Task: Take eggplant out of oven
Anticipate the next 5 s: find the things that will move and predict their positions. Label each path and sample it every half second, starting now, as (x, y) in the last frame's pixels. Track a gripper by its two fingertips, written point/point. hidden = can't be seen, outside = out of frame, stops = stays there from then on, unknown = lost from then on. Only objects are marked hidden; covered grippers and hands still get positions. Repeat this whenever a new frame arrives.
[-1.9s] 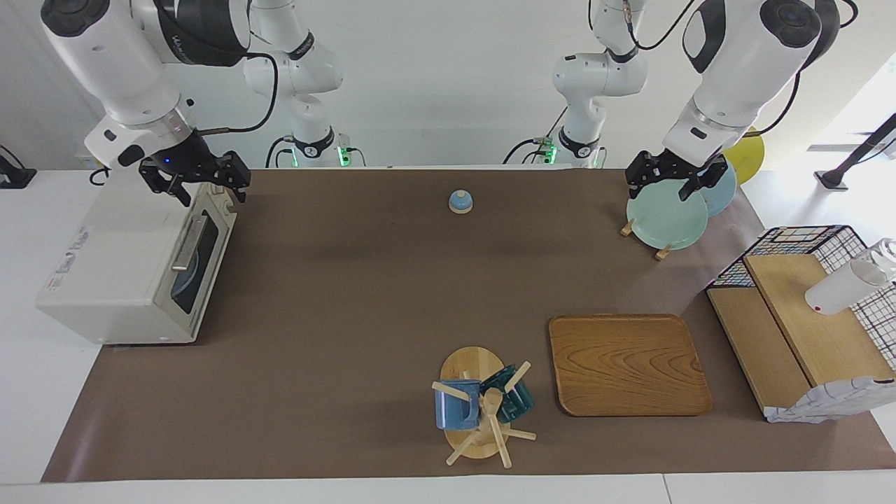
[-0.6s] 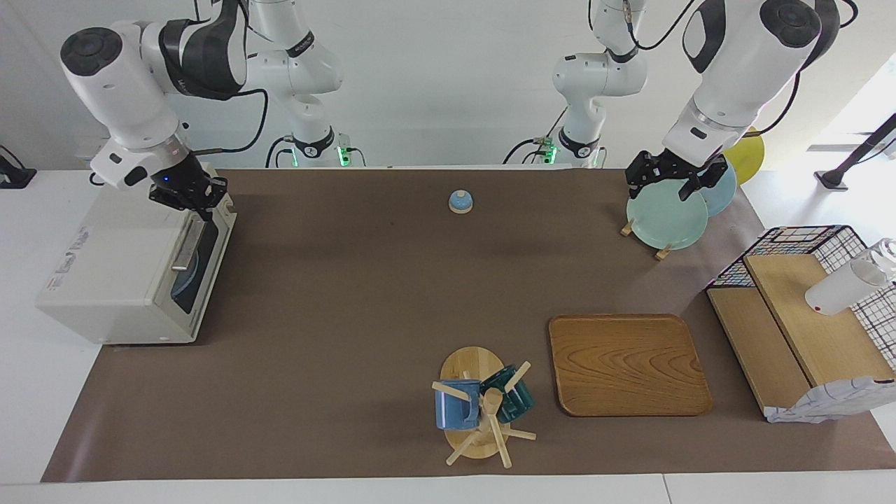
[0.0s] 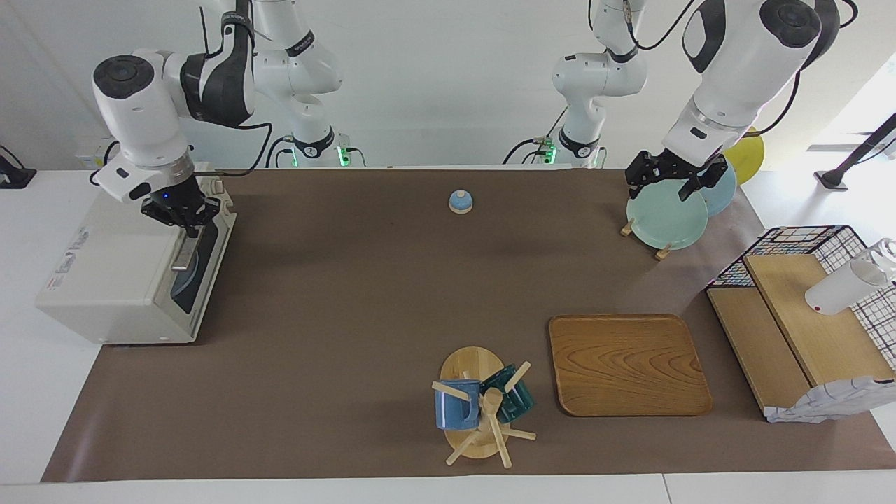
toaster oven door: (202, 262) (202, 262) (203, 262) (209, 262) (226, 267) (241, 277) stops
light blue plate: (175, 269) (175, 269) (175, 269) (175, 269) (181, 269) (192, 269) (196, 270) (198, 271) (200, 272) (201, 270) (236, 270)
dark purple eggplant: hidden hidden hidden hidden (165, 274) (178, 275) (184, 276) (185, 276) (187, 276) (192, 275) (233, 265)
robot's right gripper: (193, 234)/(193, 234) (186, 236)/(187, 236) (186, 242)/(186, 242) (213, 251)/(213, 251) (254, 268)/(254, 268) (278, 289)/(279, 288) (283, 293)/(284, 293) (282, 291)/(295, 290) (235, 266)/(262, 266) (231, 268)/(246, 268) (266, 259)/(268, 259)

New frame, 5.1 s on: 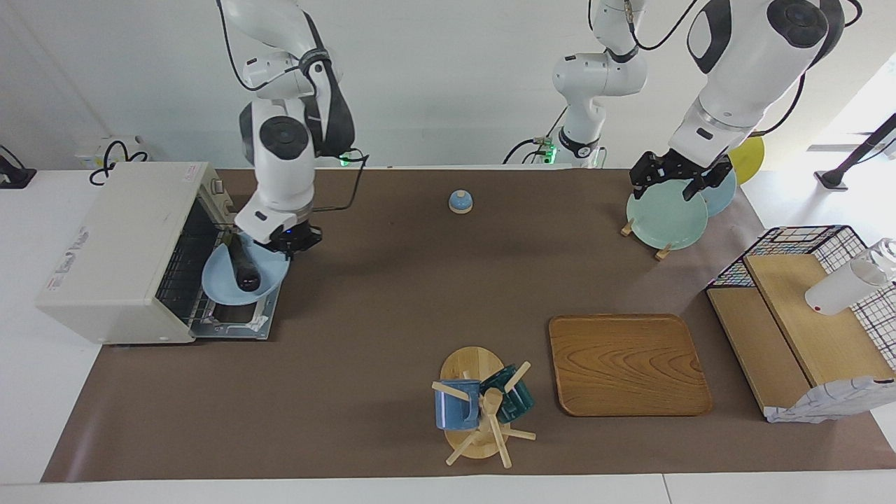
toaster oven door: (245, 281) (245, 281) (245, 281) (245, 281) (245, 281) (245, 281) (245, 281) (242, 279) (228, 270) (203, 262) (202, 262)
light blue plate: (244, 270) (352, 267) (440, 265) (450, 269) stops
dark purple eggplant: (242, 263) (345, 264) (430, 265) (449, 266) (453, 266) (455, 266) (455, 266) (455, 266) (455, 266) (459, 271) (509, 288)
robot's left gripper: (639, 196)/(685, 196) (639, 196)/(685, 196) (642, 196)/(688, 196) (642, 196)/(688, 196) (628, 206)/(674, 205) (522, 231)/(562, 226) (448, 265)/(485, 259) (432, 278)/(466, 271) (431, 277)/(461, 272) (443, 280)/(457, 278) (490, 294)/(504, 290)
robot's right gripper: (289, 258)/(291, 258) (418, 254)/(419, 254) (479, 262)/(480, 262) (477, 268)/(497, 269) (416, 272)/(418, 272) (325, 295)/(326, 295) (286, 297)/(287, 297) (281, 293)/(281, 293) (253, 271)/(254, 271) (193, 241)/(194, 241) (211, 202)/(214, 202)

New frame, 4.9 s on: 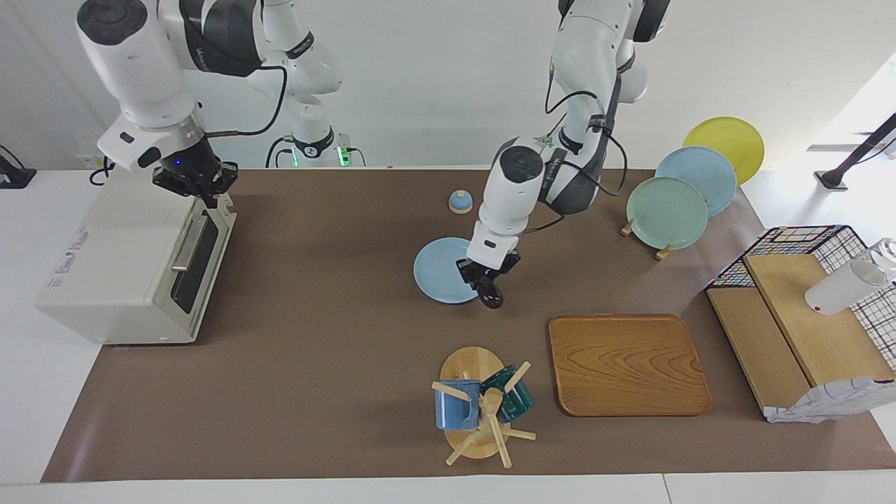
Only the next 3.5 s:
dark purple eggplant: (483, 281) (595, 311) (639, 352) stops
robot's left gripper: (473, 290)/(487, 287) (586, 320)/(601, 317) (634, 360)/(649, 358) (626, 365)/(650, 362) (633, 340)/(674, 335) (654, 265)/(699, 259) (647, 205)/(692, 200) (645, 208)/(689, 202)
robot's right gripper: (210, 205)/(213, 205) (212, 210)/(235, 207) (200, 210)/(251, 204) (200, 201)/(251, 197) (190, 199)/(240, 197) stops

